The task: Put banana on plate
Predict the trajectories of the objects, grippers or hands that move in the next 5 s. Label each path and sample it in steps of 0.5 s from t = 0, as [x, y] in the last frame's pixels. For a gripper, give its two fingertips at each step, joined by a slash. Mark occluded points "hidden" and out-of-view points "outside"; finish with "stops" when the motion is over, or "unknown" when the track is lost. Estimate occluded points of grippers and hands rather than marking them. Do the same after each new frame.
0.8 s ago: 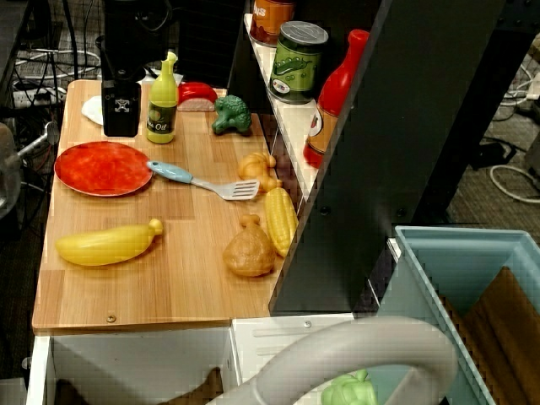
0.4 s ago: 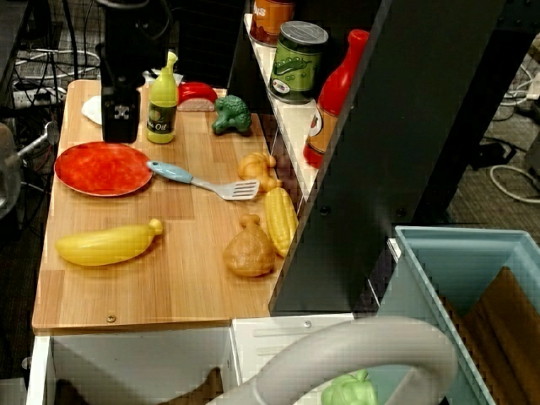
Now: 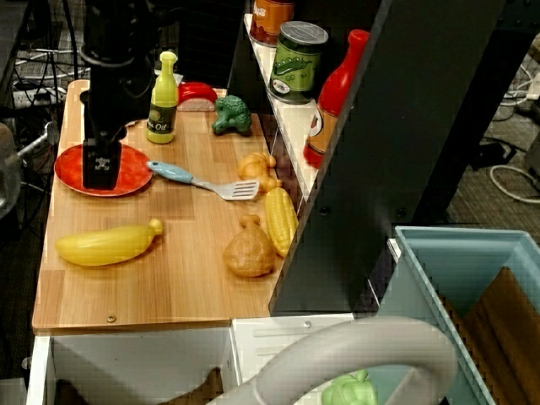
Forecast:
yellow toy banana: [108, 245] [108, 245] [108, 245] [108, 241] [105, 229] [101, 230] [115, 169] [98, 141] [87, 127] [85, 149] [88, 161]
black robot gripper: [100, 187]/[109, 142] [91, 216]/[101, 168] [94, 235]/[104, 186] [112, 242]/[119, 195] [111, 254]/[115, 209] [106, 251]/[107, 221] [121, 186]/[122, 159] [100, 158]/[103, 134] [84, 143]/[89, 120] [83, 165]/[88, 142] [87, 178]/[91, 154]

